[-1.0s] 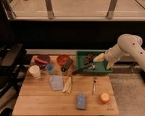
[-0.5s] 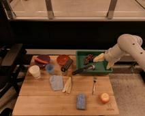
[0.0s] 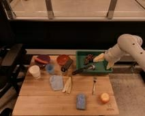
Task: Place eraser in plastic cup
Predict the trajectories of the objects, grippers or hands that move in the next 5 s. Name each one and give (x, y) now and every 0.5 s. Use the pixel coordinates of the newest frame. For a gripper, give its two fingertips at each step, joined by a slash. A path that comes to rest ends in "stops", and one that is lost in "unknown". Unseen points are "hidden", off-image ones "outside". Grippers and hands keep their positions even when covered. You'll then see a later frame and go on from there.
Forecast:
robot's right gripper: (107, 69)/(95, 62) (107, 69)/(95, 62) (107, 69)/(95, 62) (103, 65)/(90, 59) (88, 60)/(76, 56) (87, 60)/(75, 56) (82, 59)/(69, 57) (78, 60)/(66, 58) (76, 62)/(65, 60) (74, 65)/(63, 62) (70, 66)/(65, 64)

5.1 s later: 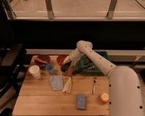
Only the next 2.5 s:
black eraser: (67, 66) (68, 62) (60, 62) (54, 63) (50, 66) (49, 67)
robot's right gripper: (70, 66)/(66, 64) (69, 62)/(68, 62) (64, 59)/(63, 59) (53, 62)/(52, 62) (53, 66)/(45, 65) (55, 66)/(43, 64)

